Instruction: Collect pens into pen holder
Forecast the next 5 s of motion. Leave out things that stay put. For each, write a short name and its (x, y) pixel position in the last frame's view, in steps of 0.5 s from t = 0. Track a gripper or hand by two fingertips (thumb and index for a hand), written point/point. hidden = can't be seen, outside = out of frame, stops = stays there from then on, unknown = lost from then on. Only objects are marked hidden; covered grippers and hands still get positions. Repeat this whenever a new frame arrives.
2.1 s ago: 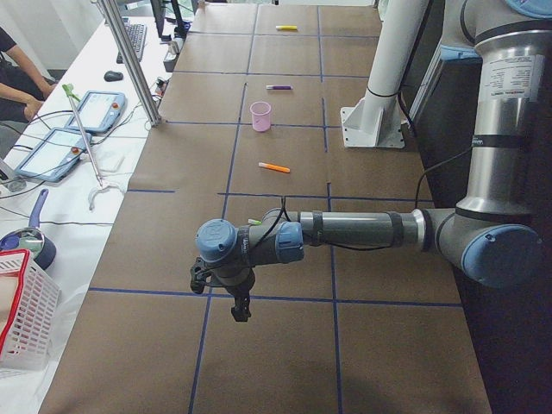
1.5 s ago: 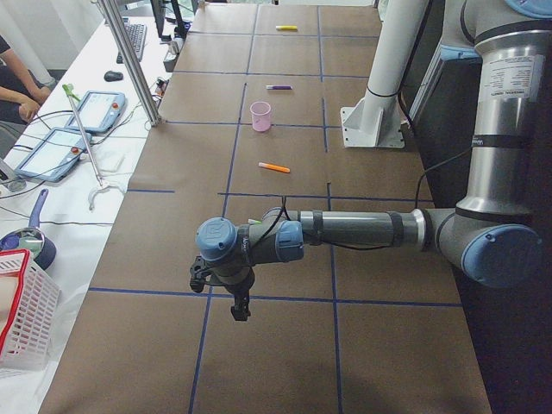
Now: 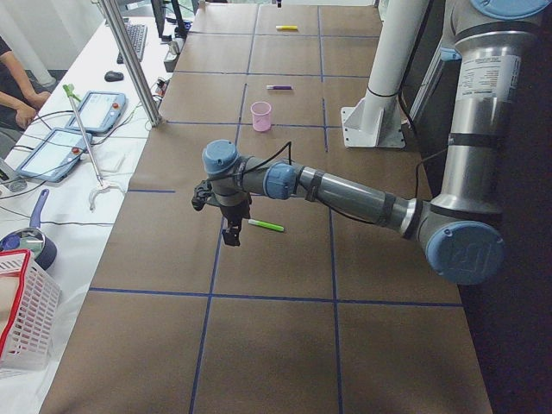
hand on the left: (32, 118)/(25, 128) (36, 111)/(31, 121) (39, 107)/(34, 116) (38, 109)/(33, 118) (38, 110)/(32, 119) (41, 108)/(37, 115) (45, 103)/(42, 108) (48, 97)/(46, 103) (51, 92)/(49, 99) (50, 93)/(48, 100) (48, 97)/(45, 104)
hand on the right: (36, 104)/(42, 104) (41, 98)/(47, 98) (44, 94)/(50, 94) (45, 94)/(51, 93) (52, 86)/(56, 86) (56, 82)/(59, 82) outside outside outside outside (57, 81)/(60, 80)
robot's left gripper: (237, 244)/(247, 220) (238, 212)/(247, 191) (243, 206)/(253, 186) (241, 214)/(253, 196) (241, 218)/(253, 200) (245, 222)/(256, 203) (245, 231)/(257, 213) (250, 230)/(260, 212) (251, 231)/(261, 213) (252, 230)/(261, 212) (255, 227)/(260, 218)
robot's right gripper: (279, 9)/(277, 2) (281, 16)/(279, 8) (279, 22)/(278, 14) (280, 28)/(279, 20) stops

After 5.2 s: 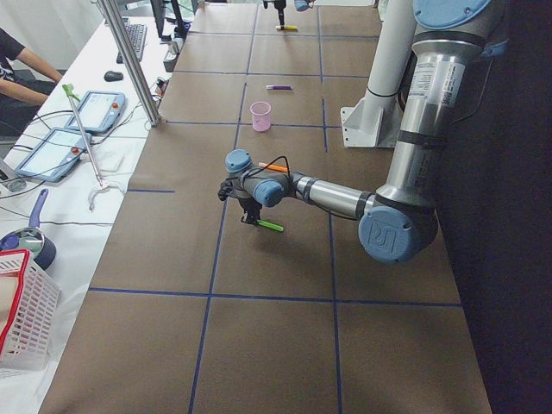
green pen: (267, 225) (262, 216) (258, 208) (254, 189) (248, 142) (245, 102) (247, 92) (252, 97) (256, 102) (260, 106) hidden
hand on the left: (47, 98)/(44, 105) (46, 101)/(42, 107) (44, 103)/(41, 110) (44, 103)/(41, 110) (48, 96)/(45, 103) (51, 89)/(50, 97) (53, 86)/(51, 94) (51, 91)/(48, 99) (48, 96)/(45, 103) (45, 101)/(42, 108) (42, 106)/(39, 112)
robot's left gripper: (256, 226)/(259, 219) (256, 223)/(258, 220) (249, 213)/(251, 210) (236, 179)/(238, 176) (232, 128)/(234, 125) (233, 98)/(236, 95) (238, 83)/(240, 81) (245, 90)/(247, 87) (248, 97)/(251, 95) (248, 102)/(253, 94) (243, 103)/(254, 88)

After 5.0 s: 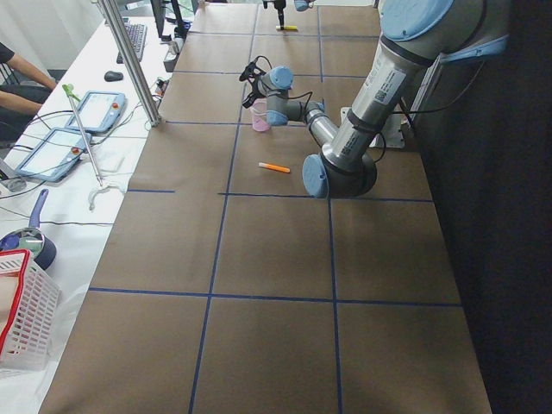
yellow pen: (286, 28) (286, 28) (286, 28) (286, 28) (281, 26) (272, 22) (263, 23) (255, 25) (245, 29) (246, 42) (249, 58)
hand on the left: (42, 106)/(39, 112) (42, 107)/(38, 113) (42, 106)/(38, 113) (43, 104)/(39, 112) (44, 102)/(40, 110) (45, 102)/(41, 109) (48, 97)/(48, 105) (53, 92)/(55, 101) stops
hand on the right: (49, 88)/(54, 89) (48, 90)/(53, 91) (46, 91)/(51, 93) (45, 91)/(50, 94) (46, 90)/(51, 93) (49, 88)/(54, 89) (53, 85)/(57, 85) (56, 81)/(60, 82) (55, 78)/(59, 82) (51, 83)/(56, 87) (46, 90)/(54, 93)
robot's left gripper: (243, 103)/(255, 88) (232, 108)/(242, 92) (227, 118)/(235, 100) (228, 124)/(234, 105) (230, 136)/(235, 117) (234, 146)/(243, 129) (245, 152)/(256, 138) (258, 164)/(268, 151) (258, 171)/(267, 157) stops
robot's right gripper: (282, 31)/(281, 23) (282, 31)/(281, 24) (282, 31)/(282, 26) (282, 30)/(282, 29) (276, 28)/(275, 27) (265, 24)/(265, 23) (254, 20)/(254, 19) (245, 26)/(245, 24) (237, 30)/(236, 29) (235, 43)/(234, 42) (240, 60)/(239, 59)

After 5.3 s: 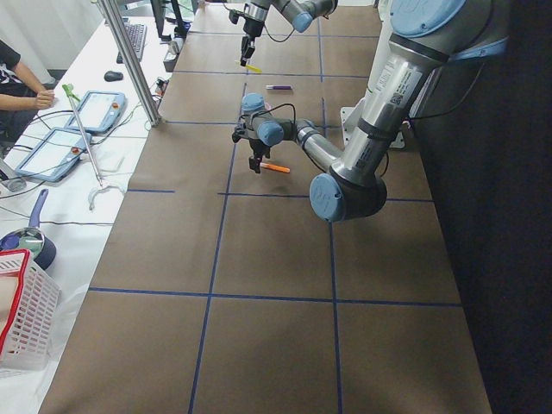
orange pen: (274, 167) (274, 167) (274, 167) (274, 167) (274, 167) (274, 167) (274, 167) (274, 168) (274, 169) (272, 166) (266, 157)
hand on the left: (53, 92)/(55, 101) (38, 94)/(41, 102) (24, 95)/(27, 103) (10, 96)/(13, 104) (19, 97)/(25, 104) (43, 96)/(41, 104) (50, 94)/(52, 100) (53, 92)/(60, 96) (53, 92)/(60, 95) (53, 92)/(58, 95) (52, 92)/(54, 97)
hand on the right: (43, 94)/(52, 97) outside outside outside (5, 94)/(14, 98) (32, 95)/(38, 99) (40, 92)/(45, 97) (45, 88)/(49, 95) (46, 88)/(51, 94) (48, 86)/(53, 92) (53, 82)/(57, 86)
robot's left gripper: (259, 173)/(268, 159) (259, 173)/(268, 159) (259, 172)/(268, 158) (259, 172)/(268, 159) (259, 173)/(268, 159) (259, 173)/(268, 159) (259, 173)/(268, 159) (259, 172)/(268, 159) (260, 172)/(267, 161) (263, 169)/(265, 166) (260, 161)/(262, 158)
robot's right gripper: (244, 72)/(243, 70) (245, 83)/(244, 81) (235, 86)/(234, 84) (237, 98)/(236, 96) (241, 101)/(241, 99) (244, 103)/(243, 101) (247, 104)/(244, 97) (253, 95)/(250, 85) (259, 87)/(257, 77) (260, 81)/(258, 71) (263, 80)/(263, 69)

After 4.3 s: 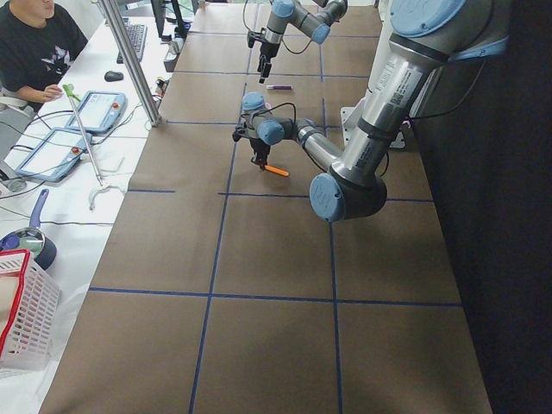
orange pen: (274, 170) (269, 160) (263, 151) (257, 139) (249, 121) (246, 110) (243, 101) (239, 92) (241, 88) (244, 85) (251, 94)
hand on the left: (53, 91)/(60, 95) (52, 92)/(56, 96) (51, 92)/(51, 97) (48, 92)/(47, 98) (39, 91)/(46, 98) (26, 94)/(33, 102) (19, 95)/(27, 103) (20, 94)/(28, 103) (34, 93)/(37, 101) (50, 92)/(47, 98) (49, 93)/(46, 100)
hand on the right: (47, 88)/(52, 94) (51, 84)/(56, 88) (55, 80)/(59, 82) (53, 79)/(57, 80) (31, 86)/(39, 92) (15, 90)/(23, 96) (7, 92)/(16, 97) (8, 90)/(17, 95) (26, 90)/(33, 94) (48, 90)/(52, 92) (49, 87)/(54, 90)
robot's left gripper: (263, 169)/(265, 166) (262, 166)/(264, 163) (254, 153)/(256, 150) (244, 137)/(246, 134) (235, 118)/(237, 115) (233, 105)/(234, 102) (230, 98)/(232, 95) (226, 88)/(227, 86) (227, 80)/(228, 77) (232, 81)/(233, 78) (240, 95)/(241, 92)
robot's right gripper: (260, 84)/(258, 73) (261, 79)/(260, 69) (265, 80)/(265, 69) (263, 80)/(264, 68) (262, 87)/(264, 76) (265, 89)/(267, 78) (269, 93)/(271, 83) stops

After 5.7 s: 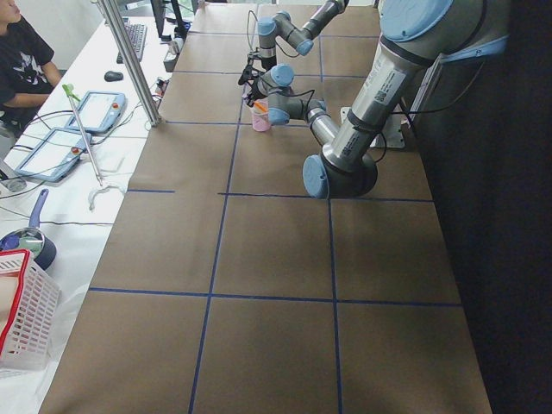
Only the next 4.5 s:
purple pen: hidden hidden hidden hidden (279, 88) (275, 87) (271, 85) (265, 84) (251, 75) (239, 57)
hand on the left: (47, 96)/(45, 103) (50, 90)/(48, 97) (41, 91)/(42, 98) (31, 92)/(36, 99) (22, 93)/(29, 101) (36, 91)/(39, 98) (51, 89)/(49, 96) stops
hand on the right: (52, 85)/(56, 86) (41, 89)/(47, 92) (30, 89)/(37, 93) (20, 89)/(27, 93) (9, 90)/(18, 94) (26, 89)/(33, 92) (44, 88)/(49, 91) outside outside outside
robot's left gripper: (246, 100)/(248, 97) (245, 103)/(250, 93) (242, 104)/(250, 87) (231, 103)/(238, 85) (213, 106)/(219, 86) (198, 124)/(204, 102) (186, 169)/(197, 147) (167, 243)/(186, 219) (188, 309)/(208, 282) (211, 335)/(229, 307)
robot's right gripper: (270, 93)/(271, 83) (269, 93)/(271, 83) (270, 93)/(271, 84) (270, 93)/(271, 87) (271, 91)/(271, 89) (267, 90)/(268, 88) (262, 87)/(262, 85) (255, 86)/(256, 84) (238, 73)/(238, 71) (228, 54)/(228, 53)

